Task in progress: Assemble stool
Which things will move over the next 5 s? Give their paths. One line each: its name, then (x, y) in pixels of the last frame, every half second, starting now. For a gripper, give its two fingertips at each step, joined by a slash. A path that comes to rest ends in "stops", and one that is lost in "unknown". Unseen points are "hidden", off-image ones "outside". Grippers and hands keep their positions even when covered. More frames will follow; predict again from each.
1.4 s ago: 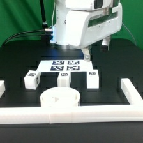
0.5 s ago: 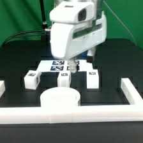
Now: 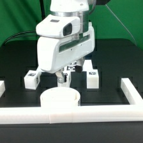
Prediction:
round white stool seat: (61, 99) (61, 99) (61, 99) (61, 99) (61, 99) (61, 99) (63, 98) (63, 98) (69, 99) (91, 99) (101, 99)
gripper: (64, 81)/(77, 73) (61, 88)/(75, 79) (64, 96)/(77, 86) (64, 94)/(77, 85) (64, 95)/(79, 85) (63, 97)/(79, 87) (66, 99)/(76, 92) (68, 98)/(75, 93) (73, 98)/(80, 93) (95, 99)/(101, 94) (104, 99)/(110, 94)

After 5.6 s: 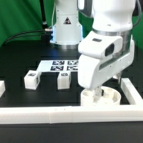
white tagged stool leg: hidden (93, 79) (93, 79) (93, 79) (93, 79) (93, 79) (93, 79) (93, 79) (93, 79) (93, 76) (93, 70)
gripper: (101, 95)/(114, 85) (91, 74)/(105, 66) (76, 73)/(90, 64) (71, 72)/(91, 66) (76, 70)/(99, 68) (80, 73)/(103, 73) (80, 73)/(103, 73) (81, 74)/(103, 72) (81, 76)/(103, 75) (82, 81)/(103, 79) (87, 81)/(98, 80)

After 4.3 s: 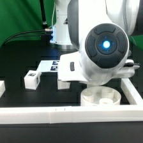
white tagged stool leg: (93, 79) (93, 73) (93, 67) (94, 61) (94, 56) (95, 54) (96, 56) (99, 64) (101, 69) (106, 72) (110, 75)
gripper: (82, 78)/(104, 77) (84, 81)/(101, 80) (88, 80)/(99, 79) (86, 59)/(98, 58) (87, 63)/(100, 62) (88, 54)/(101, 53) (87, 55)/(102, 53) (87, 57)/(102, 55) (93, 64)/(108, 62) (101, 66)/(116, 64) (101, 67)/(116, 66)

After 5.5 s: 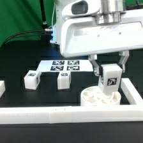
round white stool seat: (101, 99) (101, 98) (101, 98) (101, 98) (102, 98) (102, 98) (102, 98) (102, 98) (102, 98) (102, 98) (104, 98)
white tagged stool leg: (110, 80) (111, 84) (111, 87) (113, 88) (115, 88) stops
gripper: (102, 75)/(117, 73) (104, 77)/(118, 75) (102, 81)/(117, 79) (103, 82)/(118, 80) (97, 81)/(125, 78) (99, 66)/(128, 62) (99, 71)/(127, 67) (100, 75)/(128, 70) (103, 82)/(131, 78) (107, 81)/(121, 78) (107, 80)/(122, 78)

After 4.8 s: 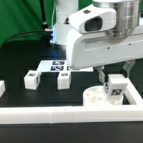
round white stool seat: (103, 98) (107, 98) (110, 98) stops
white tagged stool leg: (115, 89) (116, 88) (117, 87) (114, 86) (120, 85) (117, 86) stops
gripper: (107, 81)/(121, 78) (110, 79)/(125, 78) (113, 77)/(127, 79) (113, 76)/(122, 78) (125, 75)/(128, 79) (124, 63)/(131, 68) (122, 62)/(136, 66) (119, 61)/outside (120, 62)/outside (115, 60)/(142, 53) (116, 68)/(131, 59)

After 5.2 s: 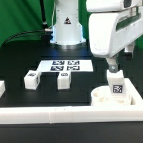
white tagged stool leg: (117, 86) (117, 86) (117, 86) (115, 86) (114, 86) (120, 85) (123, 85) (123, 85) (125, 86) (128, 86) (129, 86)
gripper: (116, 70)/(127, 61) (117, 79)/(124, 68) (115, 87)/(122, 75) (115, 85)/(120, 77) (114, 84)/(121, 78) (115, 83)/(128, 80) (115, 82)/(131, 81) (115, 81)/(129, 83) (117, 79)/(127, 84) (124, 79)/(126, 85) (124, 73)/(130, 82)

